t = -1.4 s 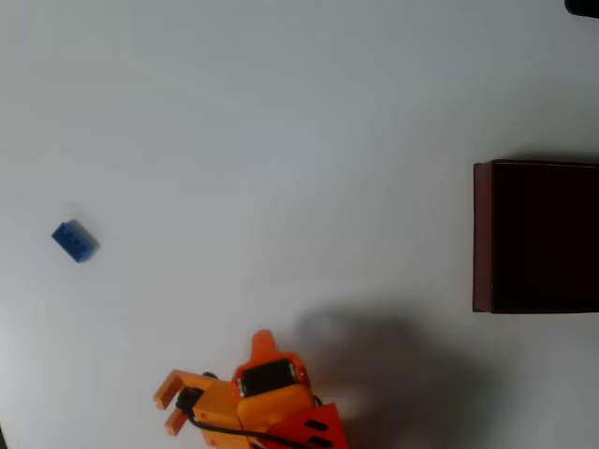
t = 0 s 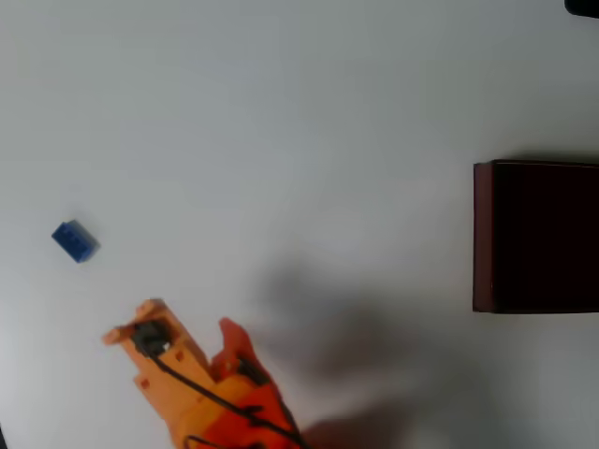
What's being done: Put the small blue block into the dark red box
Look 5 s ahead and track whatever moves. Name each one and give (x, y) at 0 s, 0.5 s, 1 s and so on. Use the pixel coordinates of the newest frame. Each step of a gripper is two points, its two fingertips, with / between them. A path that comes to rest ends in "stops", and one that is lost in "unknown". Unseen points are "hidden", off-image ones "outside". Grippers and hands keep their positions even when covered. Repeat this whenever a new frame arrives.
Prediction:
small blue block: (75, 241) (75, 241) (75, 241) (75, 241) (75, 241) (75, 241) (75, 241) hidden hidden hidden (403, 276)
gripper: (201, 353)/(224, 331) (134, 332)/(167, 308) (98, 300)/(128, 274) (77, 289)/(107, 262) (61, 277)/(90, 250) (56, 268)/(84, 241) (62, 267)/(89, 240) (67, 254)/(88, 233) (67, 253)/(73, 245) (146, 257)/(154, 248) (416, 289)/(427, 283)

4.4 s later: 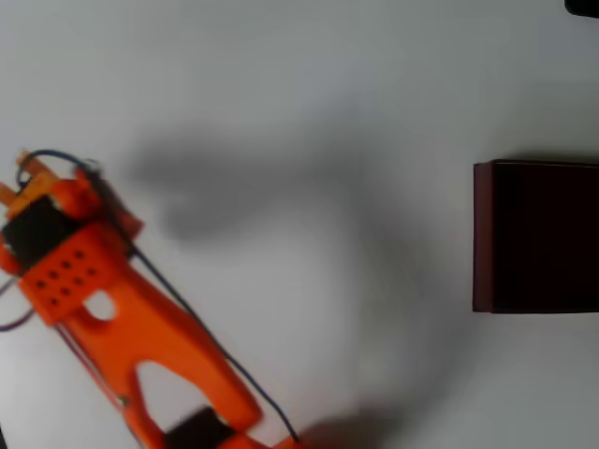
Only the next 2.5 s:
small blue block: hidden (373, 283) (526, 245) (529, 242) stops
gripper: (113, 256)/(120, 247) (365, 291)/(375, 284) (518, 257)/(528, 252) (516, 260)/(544, 244) (317, 298)/(317, 298) (237, 350)/(237, 350)

